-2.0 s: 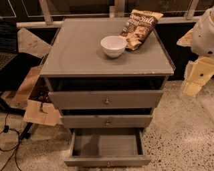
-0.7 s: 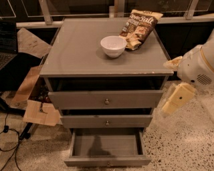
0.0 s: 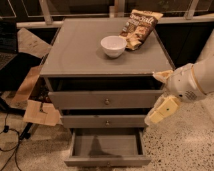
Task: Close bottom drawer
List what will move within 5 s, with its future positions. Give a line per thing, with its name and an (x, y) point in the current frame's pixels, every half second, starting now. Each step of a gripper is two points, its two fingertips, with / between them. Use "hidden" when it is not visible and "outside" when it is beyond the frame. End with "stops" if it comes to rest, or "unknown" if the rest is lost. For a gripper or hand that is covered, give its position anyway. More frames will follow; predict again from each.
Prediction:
white gripper with yellow fingers: (153, 75)/(147, 123) (149, 79)/(142, 126) (148, 85)/(141, 131) (145, 98)/(137, 142) (142, 109)/(132, 151) (139, 117)/(128, 156) (139, 120)/(126, 158) (133, 127)/(126, 148) (129, 135)/(128, 139) (129, 136)/(129, 139) (128, 140)/(128, 143)

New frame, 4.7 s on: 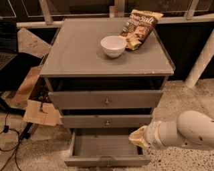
white gripper with yellow fingers: (129, 136)/(129, 139) (128, 143)/(127, 146) (126, 150)/(125, 153) (123, 158)/(123, 160) (123, 162)/(122, 164) (123, 165)/(122, 167) (124, 166)/(123, 168) (124, 166)/(124, 168) (123, 166)/(123, 168) stops

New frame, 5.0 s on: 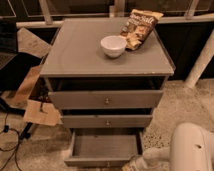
gray wooden drawer with knob: (108, 147) (108, 144) (107, 142) (107, 140) (107, 137) (107, 136) (107, 134) (108, 133) (108, 131) stops
white gripper with yellow fingers: (122, 167)/(122, 169) (122, 164)/(121, 166) (121, 161)/(121, 163) (120, 157)/(120, 159) (119, 153)/(119, 155) (118, 150)/(118, 152) (118, 148)/(118, 150) (117, 144)/(117, 146) (116, 141)/(116, 142) (117, 138)/(117, 140) (118, 141)/(118, 142)

